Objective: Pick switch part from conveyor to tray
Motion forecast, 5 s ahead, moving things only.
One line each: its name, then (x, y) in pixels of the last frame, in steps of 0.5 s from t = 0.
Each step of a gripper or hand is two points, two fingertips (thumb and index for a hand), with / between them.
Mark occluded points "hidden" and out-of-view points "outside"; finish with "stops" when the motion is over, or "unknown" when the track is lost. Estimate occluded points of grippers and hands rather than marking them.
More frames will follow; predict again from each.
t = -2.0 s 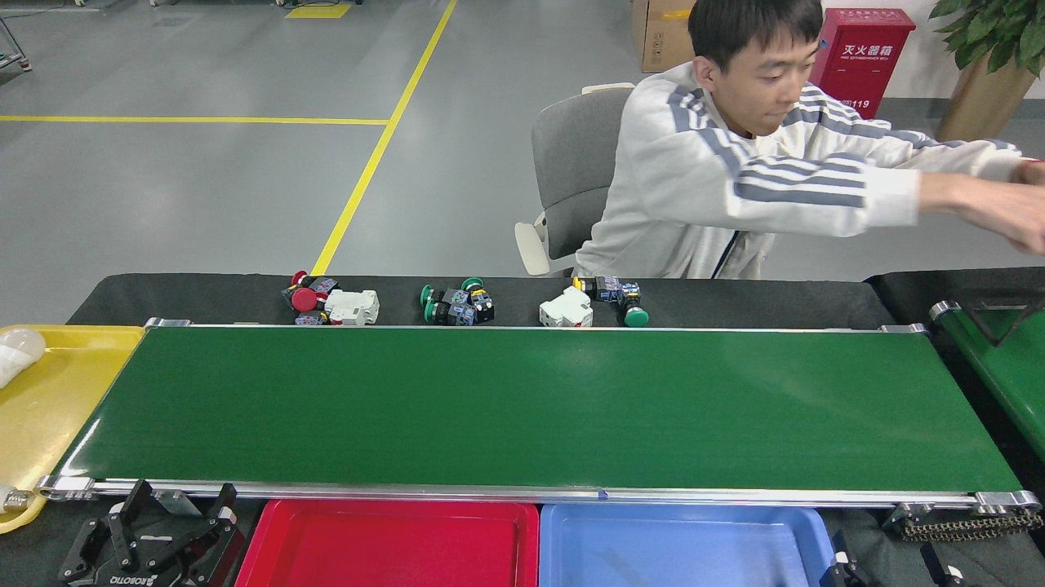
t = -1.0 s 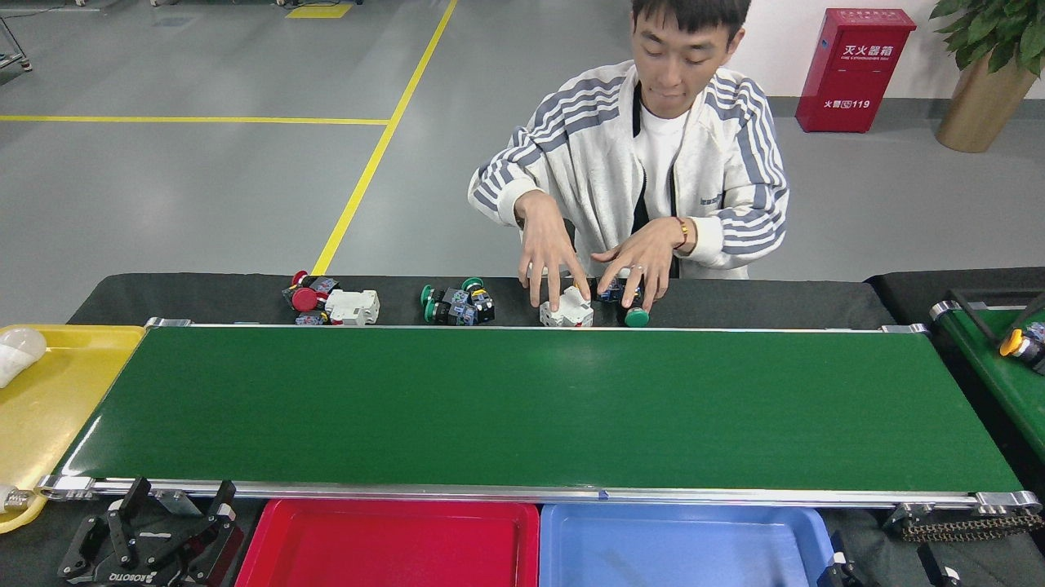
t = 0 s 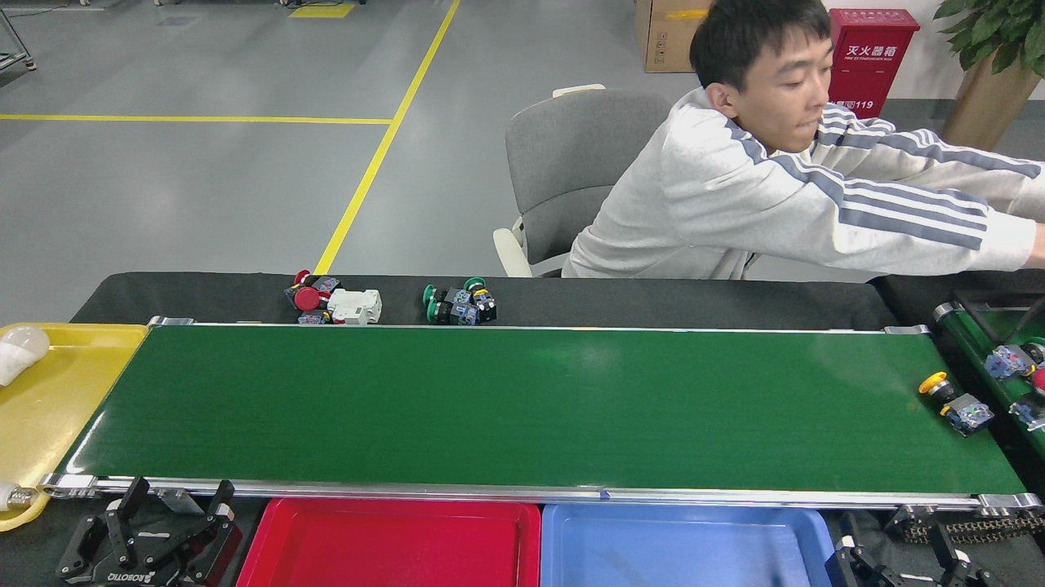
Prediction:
yellow push-button switch: (955, 403) (924, 404) (891, 404) (857, 403) (827, 403) (794, 403) (761, 403) (729, 401) (695, 401) (664, 401) (635, 401)
red push-button switch: (1035, 416) (1016, 477) (1016, 485) (1002, 486) (972, 483) (936, 487) (891, 474) (830, 448) (525, 512) (377, 564) (376, 564)
red push-button switch: (1042, 382) (1009, 401) (958, 400) (913, 398) (879, 400) (848, 400) (813, 398) (779, 396) (744, 397) (712, 398) (682, 398)
green push-button switch: (1017, 359) (975, 374) (947, 384) (916, 386) (886, 388) (856, 388) (824, 388) (792, 388) (760, 388) (731, 388) (702, 389)
white circuit breaker: hidden hidden (1034, 347) (1026, 359) (1011, 372) (976, 385) (944, 393) (913, 393) (882, 393) (854, 395) (827, 396)
yellow push-button switch: hidden hidden hidden hidden (1041, 335) (1032, 369) (1002, 377) (967, 413) (936, 424) (906, 427) (876, 430)
green push-button switch: hidden hidden hidden hidden hidden hidden (1038, 356) (1023, 378) (966, 408) (935, 412) (908, 415)
green push-button switch: (451, 311) (454, 311) (453, 311) (577, 265) hidden hidden hidden hidden (1032, 366) (1011, 382) (982, 393)
green push-button switch: (446, 297) (449, 295) (449, 295) (575, 246) hidden hidden hidden hidden hidden hidden (1011, 419)
green push-button switch: (480, 298) (483, 298) (482, 298) (595, 256) hidden hidden hidden hidden hidden hidden (1032, 396)
red push-button switch: (309, 305) (312, 305) (312, 305) (312, 305) (314, 305) (317, 303) (320, 303) (335, 301) (399, 268) (655, 227) (1016, 191)
red push-button switch: (315, 284) (318, 284) (318, 284) (318, 284) (320, 284) (323, 282) (327, 282) (333, 286) (400, 275) (457, 256) hidden
red push-button switch: (320, 315) (323, 315) (323, 315) (323, 315) (325, 315) (328, 313) (330, 313) (341, 313) (399, 301) (456, 289) hidden
white circuit breaker: (354, 307) (358, 305) (358, 305) (358, 305) (359, 305) (362, 303) (364, 303) (364, 305) hidden (482, 290) hidden
hand on the left: outside (853, 212)/(883, 197) (446, 256)/(364, 250) (382, 268)/(277, 259) (369, 261)/(277, 264) (356, 250)/(273, 256) (366, 282)/(279, 300) (354, 285)/(320, 311) (420, 260)/(391, 286) (667, 226)/(669, 248) (996, 201)/(1037, 205)
hand on the right: outside (953, 184)/(960, 186) (521, 271)/(511, 289) (567, 232)/(560, 255) outside outside (497, 234)/(479, 229) (347, 292)/(323, 311) (411, 278)/(388, 290) (659, 227)/(652, 241) (1000, 160)/(1022, 172)
robot's left gripper: (147, 482)/(227, 485) (146, 481)/(226, 484) (148, 481)/(227, 484) (148, 481)/(227, 484) (148, 480)/(227, 483) (148, 473)/(228, 476) (149, 468)/(228, 471) (150, 468)/(229, 471) (150, 466)/(230, 470) (150, 465)/(230, 469) (150, 455)/(230, 459)
robot's right gripper: (931, 527)/(850, 517) (949, 522)/(865, 510) (979, 533)/(896, 515) (1022, 555)/(934, 531) (1030, 514)/(944, 491) (999, 509)/(916, 490) (888, 464)/(868, 461) (807, 430)/(806, 430) (531, 480)/(481, 538) (723, 476)/(657, 483) (782, 478)/(708, 473)

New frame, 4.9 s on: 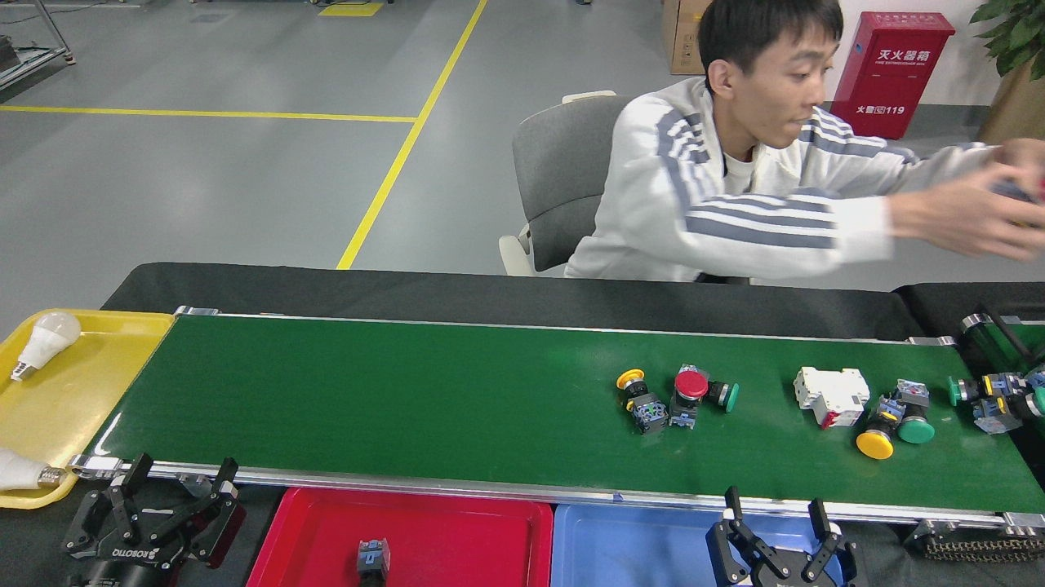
yellow push-button switch: (640, 401) (622, 400) (602, 373) (572, 349) (540, 344) (503, 341) (468, 340) (439, 338) (407, 336) (362, 339) (334, 341)
red push-button switch: (372, 566) (384, 561) (392, 557) (394, 556) (394, 556) (388, 558) (383, 560) (384, 558) (384, 556) (371, 561) (366, 563)
red push-button switch: (687, 398) (667, 398) (645, 392) (608, 400) (494, 478) (441, 531) (449, 547) (453, 553) (454, 550) (440, 553) (434, 554)
green push-button switch: (707, 388) (690, 390) (669, 376) (625, 365) (584, 364) (547, 361) (512, 358) (482, 355) (448, 351) (407, 343) (378, 339)
white circuit breaker: (831, 395) (816, 401) (794, 403) (763, 400) (729, 397) (689, 392) (650, 388) (617, 384) (580, 378) (536, 373) (499, 369)
yellow push-button switch: (882, 427) (863, 435) (839, 439) (805, 436) (769, 432) (727, 426) (687, 420) (652, 417) (612, 411) (585, 398) (570, 391)
green push-button switch: (913, 413) (897, 421) (876, 424) (842, 421) (807, 418) (765, 413) (724, 406) (690, 402) (652, 396) (614, 376) (580, 365)
green push-button switch: (985, 390) (974, 402) (956, 407) (925, 405) (890, 403) (848, 396) (808, 388) (773, 385) (736, 382) (685, 374) (644, 370)
green push-button switch: (1011, 411) (1012, 439) (1000, 453) (967, 451) (930, 448) (886, 441) (843, 432) (806, 428) (763, 422) (711, 414) (669, 409)
green push-button switch: (1032, 388) (1032, 416) (1024, 425) (995, 421) (958, 419) (914, 412) (872, 404) (835, 400) (794, 396) (742, 387) (702, 381)
red push-button switch: (1016, 191) hidden hidden hidden (1032, 471) (1005, 466) (963, 458) (924, 453) (879, 447) (824, 434) (780, 427)
red push-button switch: hidden hidden hidden hidden (1040, 439) (1015, 436) (973, 430) (933, 426) (889, 421) (834, 408) (790, 401)
red push-button switch: hidden hidden hidden hidden hidden hidden (980, 417) (957, 417) (915, 413) (859, 400) (815, 393)
white circuit breaker: hidden hidden hidden hidden hidden hidden (1037, 393) (1021, 403) (984, 409) (925, 396) (879, 389)
hand on the left: (1004, 204)/(1043, 215) (975, 196)/(1017, 179) (762, 236)/(775, 233) (593, 269)/(584, 279) (538, 270)/(527, 276) outside (349, 258)/(336, 264) (359, 240)/(348, 247) (372, 244)/(366, 255) outside outside
hand on the right: (996, 160)/(1016, 179) (1010, 160)/(1037, 153) (854, 237)/(879, 242) (741, 289)/(766, 310) (741, 291)/(773, 312) (733, 287)/(772, 310) (650, 254)/(679, 277) (572, 228)/(591, 249) (558, 230)/(576, 246) (548, 252)/(569, 264) (544, 265)/(567, 275)
robot's left gripper: (150, 459)/(230, 463) (172, 448)/(249, 457) (172, 447)/(249, 456) (182, 437)/(258, 447) (182, 438)/(258, 449) (198, 440)/(272, 455) (276, 418)/(344, 438) (395, 362)/(456, 379) (371, 340)/(430, 351) (343, 339)/(398, 342) (316, 348)/(320, 348)
robot's right gripper: (808, 503)/(733, 493) (712, 440)/(644, 443) (664, 397)/(601, 403) (610, 364)/(609, 364) (465, 453)/(435, 470) (535, 459)/(466, 498) (746, 518)/(667, 514) (702, 484)/(627, 475) (643, 412)/(577, 410) (599, 387)/(598, 387) (505, 415)/(462, 428)

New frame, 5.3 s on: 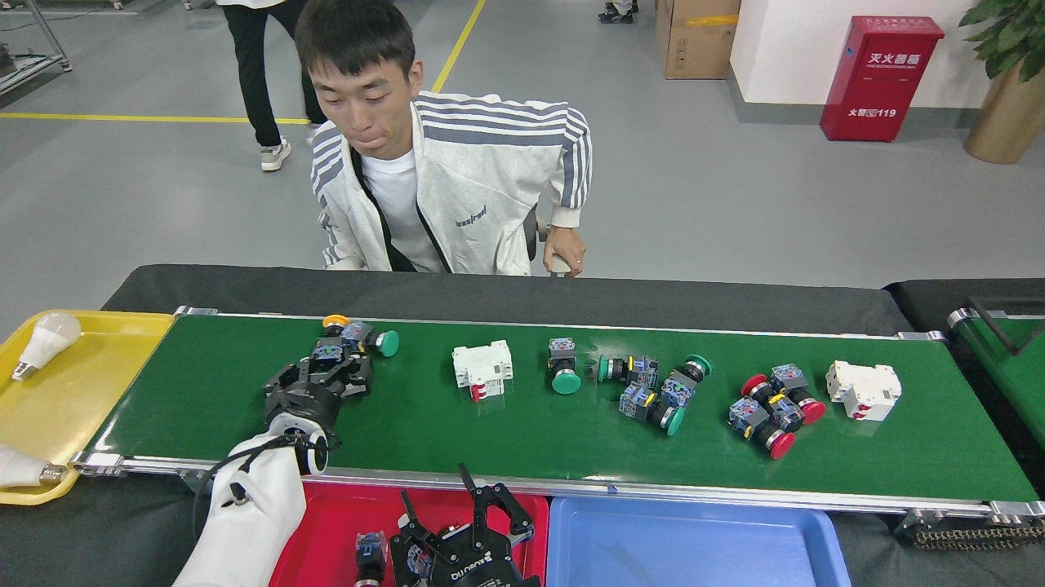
yellow push-button switch: (330, 342) (413, 474) (406, 523) (407, 525) (409, 525) (408, 525) (404, 531) (399, 537) (397, 538) hidden (393, 544)
red push-button switch: (369, 561) hidden (364, 568) (367, 568) (367, 567) (366, 567) (360, 569) (353, 571) (349, 573) stops
red push-button switch: (436, 553) (436, 556) (435, 561) (438, 561) (438, 560) (436, 559) (428, 562) (419, 565) (416, 566) hidden (414, 568)
green push-button switch: (371, 339) (432, 369) (400, 369) (372, 367) (341, 366) (308, 365) (277, 365) (244, 365) (210, 366) (179, 367) (141, 368)
white circuit breaker: (482, 369) (493, 380) (460, 382) (433, 379) (401, 378) (367, 377) (338, 374) (315, 371) (358, 385) (541, 465) (647, 539)
green push-button switch: (563, 365) (536, 365) (504, 366) (477, 364) (445, 363) (413, 362) (383, 360) (361, 357) (356, 357) (326, 362) (289, 363)
green push-button switch: (627, 370) (600, 370) (566, 370) (538, 369) (505, 367) (471, 366) (438, 365) (410, 365) (400, 362) (376, 362) (338, 363)
green push-button switch: (651, 409) (621, 411) (586, 410) (556, 408) (521, 406) (485, 405) (450, 404) (416, 403) (379, 403) (345, 404) (307, 406)
green push-button switch: (686, 380) (655, 381) (622, 381) (593, 380) (559, 379) (524, 377) (490, 376) (459, 375) (437, 377) (410, 377) (374, 378)
red push-button switch: (761, 427) (730, 429) (696, 429) (664, 428) (630, 415) (594, 399) (538, 478) (490, 562) (491, 578) stops
red push-button switch: (772, 401) (743, 403) (709, 401) (679, 401) (646, 392) (613, 380) (555, 451) (503, 522) stops
red push-button switch: (797, 393) (768, 394) (735, 393) (706, 393) (667, 381) (625, 365) (589, 363) (555, 364) (520, 364) (487, 364) (451, 364)
white circuit breaker: (862, 390) (836, 391) (802, 389) (774, 390) (739, 387) (701, 384) (666, 382) (631, 380) (596, 380) (562, 380) (525, 380)
robot's left gripper: (336, 350)/(338, 350) (403, 481)/(427, 502) (314, 501)/(375, 538) (244, 483)/(314, 501) (312, 409)/(384, 419) (322, 396)/(389, 401) (307, 376)/(368, 376) (305, 382)/(314, 381) (325, 380)/(329, 380) (552, 489)/(556, 493) (582, 518)/(641, 579)
robot's right gripper: (472, 476)/(398, 513) (794, 451)/(711, 436) (871, 487)/(790, 479) (739, 450)/(667, 456) (667, 416)/(603, 425) (599, 392)/(598, 392) (494, 465)/(434, 518) (613, 434)/(545, 465) (916, 514)/(827, 490) (895, 516)/(811, 504) (869, 517)/(790, 513)

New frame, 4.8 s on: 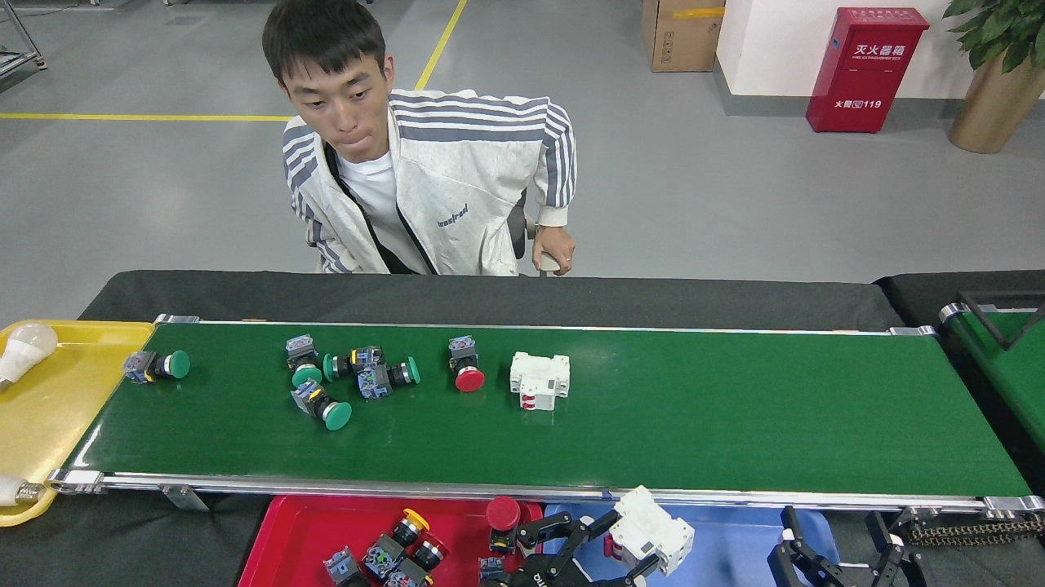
green push-button switch: (157, 367) (113, 371) (71, 396) (64, 401) (67, 399) (71, 397) (69, 401) (66, 404) (58, 409) (52, 413) (42, 421)
white circuit breaker: (650, 532) (641, 553) (636, 555) stops
green push-button switch: (304, 362) (263, 365) (227, 368) (196, 369) (169, 364) (143, 360) (106, 361) (81, 361) (74, 363) (64, 359) (61, 357)
green push-button switch: (353, 362) (312, 365) (277, 367) (245, 368) (218, 365) (202, 361) (177, 359) (146, 357) (111, 360) (91, 362) (90, 362)
green push-button switch: (322, 404) (280, 409) (242, 412) (206, 411) (177, 405) (242, 440) (324, 522) (346, 553) (340, 556) stops
green push-button switch: (389, 377) (348, 380) (312, 383) (278, 383) (250, 378) (241, 372) (218, 370) (187, 369) (149, 373) (116, 373) (82, 390)
red push-button switch: (465, 364) (426, 365) (390, 367) (358, 367) (328, 366) (299, 365) (268, 365) (237, 365) (200, 368) (167, 370) (136, 370)
white circuit breaker: (539, 380) (500, 380) (464, 381) (430, 382) (399, 380) (369, 380) (338, 380) (306, 380) (268, 381) (235, 383) (219, 379)
robot's left gripper: (599, 514)/(656, 579) (304, 480)/(375, 486) (199, 449)/(274, 443) (164, 416)/(236, 405) (173, 394)/(183, 391) (243, 413)/(245, 413) (324, 507)/(382, 545) (184, 488)/(260, 497) (213, 403)/(278, 414) (200, 395)/(260, 396) (221, 382)/(227, 382)
robot's right gripper: (870, 515)/(791, 510) (871, 527)/(793, 524) (893, 528)/(813, 522) (913, 527)/(831, 519) (912, 518)/(830, 510) (915, 512)/(833, 504) (936, 507)/(852, 500) (920, 502)/(838, 499) (913, 505)/(832, 502) (931, 506)/(848, 500) (932, 505)/(849, 500)

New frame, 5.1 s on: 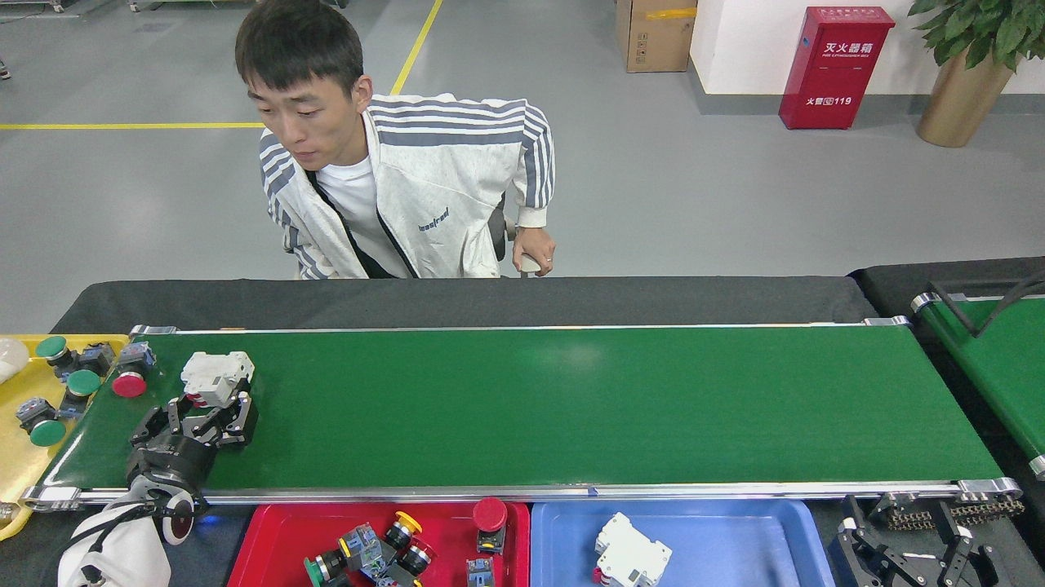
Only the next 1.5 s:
green push-button switch: (41, 422) (33, 425) (10, 439) (10, 439)
green push-button switch: (78, 393) (69, 397) (51, 414) (51, 414)
red push-button switch: (132, 370) (102, 370) (89, 370) (83, 378)
white circuit breaker: (217, 378) (330, 397) (585, 518) hidden
hand on the left: outside outside (133, 260)/(112, 273) (96, 354)/(41, 378)
hand on the right: (516, 266)/(542, 276) (511, 265)/(536, 275) (452, 254)/(469, 267) (183, 225)/(180, 241)
robot's left gripper: (222, 382)/(228, 382) (330, 386)/(334, 387) (597, 545)/outside (547, 521)/outside

